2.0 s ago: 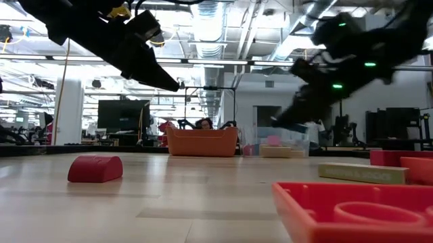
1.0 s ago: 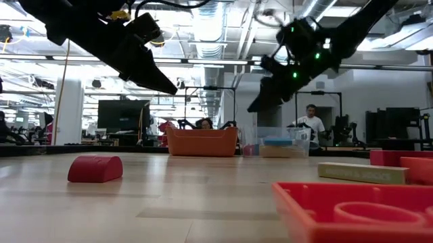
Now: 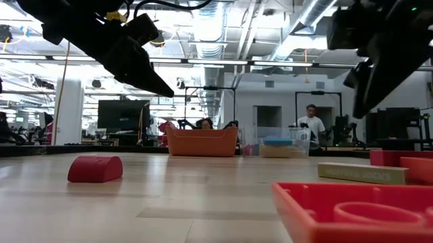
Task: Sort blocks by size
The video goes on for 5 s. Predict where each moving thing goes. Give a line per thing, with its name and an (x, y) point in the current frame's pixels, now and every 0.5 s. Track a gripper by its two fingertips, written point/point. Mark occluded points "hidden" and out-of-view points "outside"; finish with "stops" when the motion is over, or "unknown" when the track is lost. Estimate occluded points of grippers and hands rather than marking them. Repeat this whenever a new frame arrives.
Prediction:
dark red rectangular block: (402, 160) (402, 160) (399, 159) (351, 142) (303, 125) (273, 112) (272, 131) (272, 141) stops
dark red half-round block: (95, 169) (95, 169) (95, 169) (95, 169) (95, 169) (95, 169) (95, 169) (95, 169) (95, 169) (86, 166) (75, 161)
robot's left gripper: (173, 95)/(172, 94) (172, 96)/(171, 96) (171, 96)/(170, 97) (167, 101)/(166, 102) (167, 101)/(166, 101) (173, 93)/(173, 93) (165, 92)/(156, 79) (126, 84)/(98, 68) (124, 126)/(86, 126) (113, 131)/(53, 135) (105, 163)/(50, 167)
robot's right gripper: (369, 105)/(356, 116) (398, 139)/(382, 144) (402, 161)/(386, 162) (395, 160)/(388, 161) (312, 128)/(311, 127) (268, 105)/(269, 104) (275, 109)/(279, 108) (257, 99)/(263, 99) (252, 82)/(257, 89) (263, 92)/(269, 97) (267, 101)/(275, 105)

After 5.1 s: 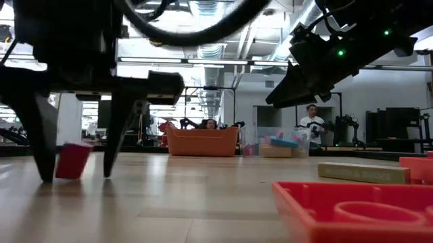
dark red half-round block: (73, 161) (83, 162) (121, 158) (169, 138) (196, 124) hidden hidden hidden hidden hidden hidden
red curved plastic brick: (362, 215) (362, 215) (362, 215) (362, 215) (362, 215) (362, 215) (362, 215) (362, 215) (362, 215) (371, 213) (282, 181)
robot's left gripper: (100, 173)/(46, 177) (102, 171)/(70, 173) (116, 168)/(101, 168) (169, 148)/(163, 148) (200, 117)/(200, 118) (189, 124)/(189, 127) (190, 100)/(187, 102) (166, 71)/(166, 70) (161, 68)/(160, 68) (158, 70)/(157, 70) (158, 70)/(157, 70)
robot's right gripper: (267, 101)/(275, 105) (267, 102)/(275, 106) (267, 102)/(275, 106) (278, 113)/(286, 112) (278, 113)/(286, 113) (273, 94)/(271, 100) (352, 42)/(309, 70) (377, 11)/(309, 68) outside/(312, 25) outside/(378, 182) (300, 198)/(274, 185)

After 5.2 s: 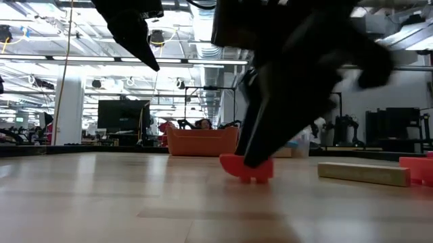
red curved plastic brick: (247, 167) (233, 160) (231, 160) (227, 159) (220, 157) (212, 156) (204, 159) (204, 159) (204, 158) (211, 133) hidden
robot's left gripper: (158, 70)/(157, 70) (160, 81)/(157, 82) (184, 81)/(177, 78) (222, 112)/(218, 112) (244, 143)/(236, 147) (238, 152)/(230, 156) (219, 150)/(207, 151) (208, 154)/(180, 166) (202, 162)/(185, 169) (205, 137)/(195, 142) (207, 117)/(208, 120)
robot's right gripper: (260, 173)/(250, 164) (231, 106)/(227, 104) (275, 128)/(271, 125) (267, 112)/(271, 113) (267, 112)/(271, 114) (267, 112)/(271, 113) (267, 111)/(271, 113) (267, 111)/(271, 113) (268, 111)/(271, 113) (268, 112)/(272, 114) (262, 106)/(267, 109)

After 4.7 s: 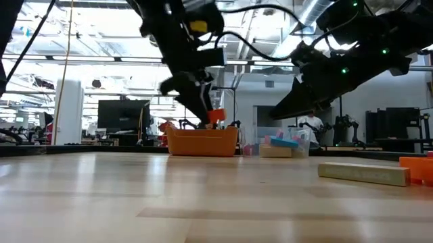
long red studded brick: hidden hidden hidden hidden hidden (397, 162) (397, 162) (394, 161) (389, 161) (367, 149) (325, 128)
robot's left gripper: (211, 120)/(206, 123) (198, 118)/(200, 121) (197, 119)/(199, 123) (218, 115)/(214, 119) (196, 107)/(192, 111) (185, 85)/(183, 88) (178, 92)/(174, 93) (176, 93)/(171, 94) (175, 94)/(170, 95) (173, 95)/(168, 96) (176, 58)/(172, 57)
robot's right gripper: (270, 116)/(274, 118) (259, 100)/(263, 104) (309, 108)/(310, 112) outside outside (368, 127)/(365, 126) (379, 134)/(390, 132) (394, 160)/(414, 157) (383, 169)/(397, 162) (374, 167)/(381, 163) (306, 121)/(312, 119)

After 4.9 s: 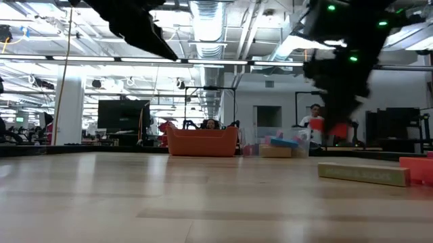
long red studded brick: (328, 127) (312, 131) (295, 136) (286, 138) stops
long wooden block with lettering: (364, 173) (364, 173) (364, 173) (364, 173) (364, 173) (364, 173) (364, 173) (365, 174) (339, 158) (293, 132) (265, 120)
robot's left gripper: (176, 60)/(172, 59) (174, 77)/(171, 76) (172, 79)/(168, 76) (173, 75)/(169, 72) (177, 68)/(175, 63) (176, 70)/(173, 66) (171, 78)/(167, 75) (169, 80)/(166, 77) (169, 80)/(166, 77) (171, 66)/(166, 61) (161, 64)/(153, 56)
robot's right gripper: (324, 132)/(330, 129) (284, 110)/(292, 109) (277, 115)/(285, 115) (298, 111)/(300, 114) (331, 133)/(333, 139) (336, 157)/(335, 156) (336, 155)/(338, 155) (346, 183)/(346, 179) (353, 180)/(349, 177) (280, 117)/(280, 115) (256, 117)/(259, 115)

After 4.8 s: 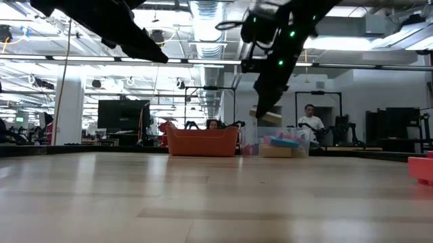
long wooden block with lettering: (266, 116) (265, 125) (263, 134) (262, 140) stops
dark red cube block: (431, 159) (431, 159) (431, 159) (431, 159) (431, 159) (418, 160) (376, 162) (376, 162) (371, 162) (343, 160) (316, 159)
robot's left gripper: (167, 61)/(160, 53) (156, 69)/(150, 61) (157, 70)/(152, 63) (158, 69)/(153, 63) (163, 62)/(158, 56) (167, 54)/(163, 49) (171, 49)/(166, 45) (160, 67)/(154, 63) (157, 69)/(149, 65) (172, 56)/(167, 49) (184, 70)/(182, 64)
robot's right gripper: (258, 117)/(260, 114) (264, 120)/(267, 118) (256, 119)/(261, 118) (326, 131)/(321, 130) outside (425, 148)/(412, 138) (322, 120)/(321, 118) (383, 109)/(386, 111) (380, 144)/(398, 144) (309, 149)/(316, 145) (286, 134)/(301, 134)

